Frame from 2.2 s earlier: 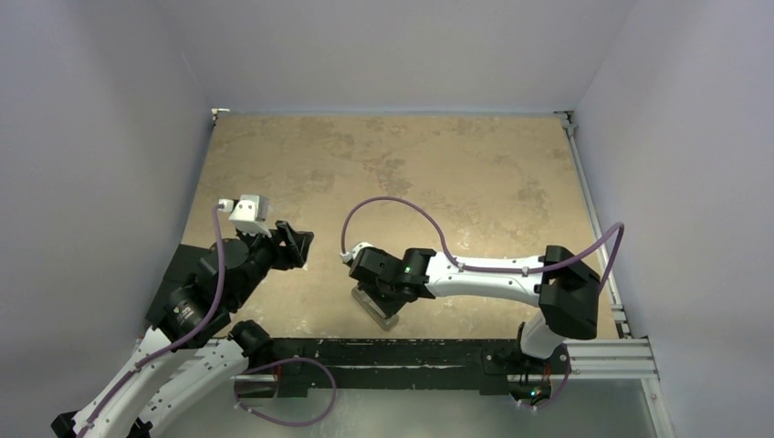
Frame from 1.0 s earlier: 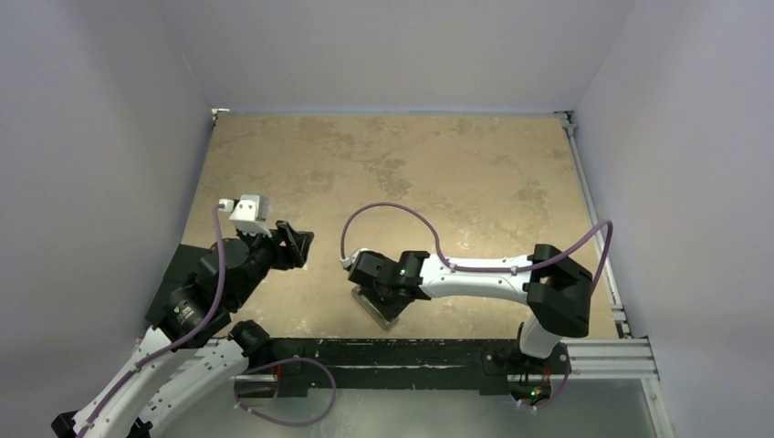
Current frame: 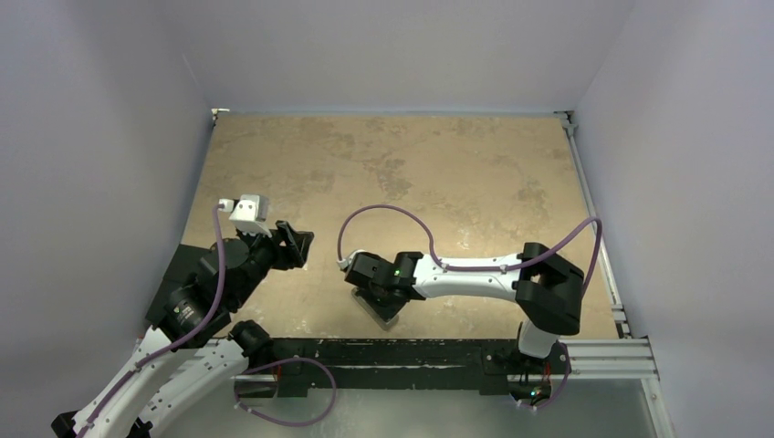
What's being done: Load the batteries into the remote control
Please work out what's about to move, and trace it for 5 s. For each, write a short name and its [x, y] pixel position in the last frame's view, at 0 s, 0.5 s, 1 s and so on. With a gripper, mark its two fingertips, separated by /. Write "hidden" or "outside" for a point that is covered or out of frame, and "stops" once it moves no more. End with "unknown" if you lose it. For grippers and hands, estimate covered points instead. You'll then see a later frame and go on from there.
white remote control: [375, 307] [375, 307] [375, 307] [375, 307] [375, 307] [375, 307] [376, 308] [377, 310] [379, 308] [382, 289] [383, 291]
robot's left gripper: [288, 229]/[311, 232] [288, 229]/[311, 232] [288, 229]/[311, 232] [287, 229]/[310, 231] [286, 229]/[310, 231] [286, 229]/[310, 231] [286, 229]/[310, 231] [287, 229]/[310, 231] [298, 232]/[321, 235] [334, 243]/[352, 250] [352, 249]/[368, 266]
robot's right gripper: [385, 313]/[386, 313] [382, 314]/[383, 313] [382, 313]/[383, 312] [376, 306]/[385, 296] [366, 315]/[390, 289] [365, 316]/[389, 291] [370, 319]/[389, 299] [373, 317]/[386, 303] [376, 321]/[390, 307] [382, 300]/[394, 288] [388, 305]/[393, 294]

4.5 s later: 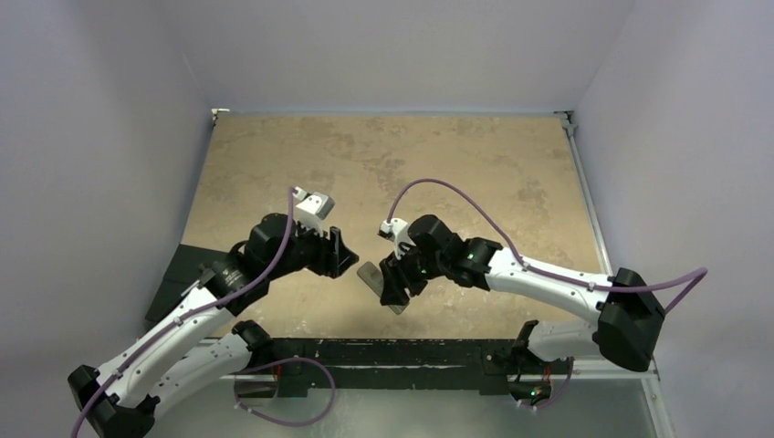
robot's left gripper: [341, 248]/[357, 256] [353, 250]/[368, 268] [357, 257]/[368, 278] [362, 263]/[373, 289] [364, 270]/[372, 294] [366, 273]/[373, 291] [371, 279]/[375, 293] [371, 283]/[375, 295] [371, 282]/[376, 292] [373, 283]/[381, 285] [372, 279]/[381, 278]
robot's right gripper: [382, 300]/[393, 288] [388, 306]/[392, 295] [387, 309]/[386, 299] [390, 310]/[387, 299] [387, 303]/[384, 290] [386, 302]/[384, 289] [389, 305]/[386, 292] [387, 302]/[387, 282] [395, 273]/[410, 251] [398, 276]/[415, 255] [391, 304]/[400, 275]

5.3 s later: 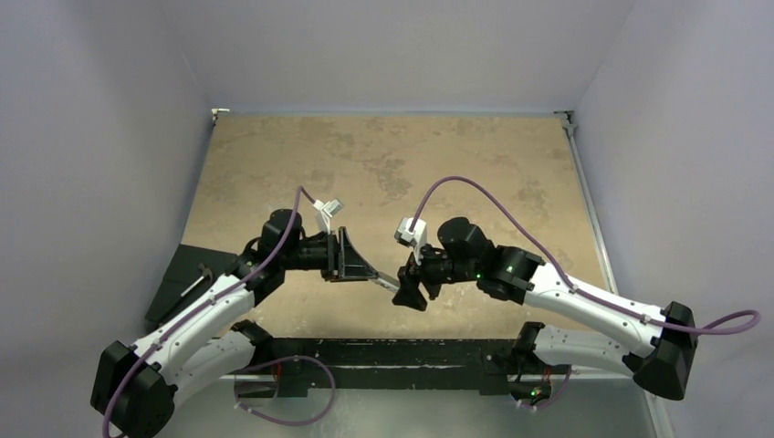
white remote control: [383, 282] [382, 283] [382, 282] [381, 280] [381, 281] [382, 274] [382, 269] [384, 268] stops
robot's left gripper: [369, 275]/[377, 273] [368, 277]/[375, 273] [368, 276]/[375, 272] [367, 271]/[376, 267] [354, 255]/[375, 250] [333, 244]/[361, 244] [329, 244]/[357, 244] [328, 240]/[357, 241] [328, 239]/[357, 240] [324, 239]/[354, 240] [311, 232]/[344, 233]
robot's right gripper: [393, 300]/[402, 278] [395, 294]/[399, 284] [394, 294]/[399, 284] [393, 292]/[399, 283] [393, 292]/[399, 285] [392, 275]/[399, 272] [388, 278]/[394, 277] [389, 278]/[395, 278] [388, 277]/[400, 276] [399, 264]/[416, 261] [413, 236]/[439, 229]

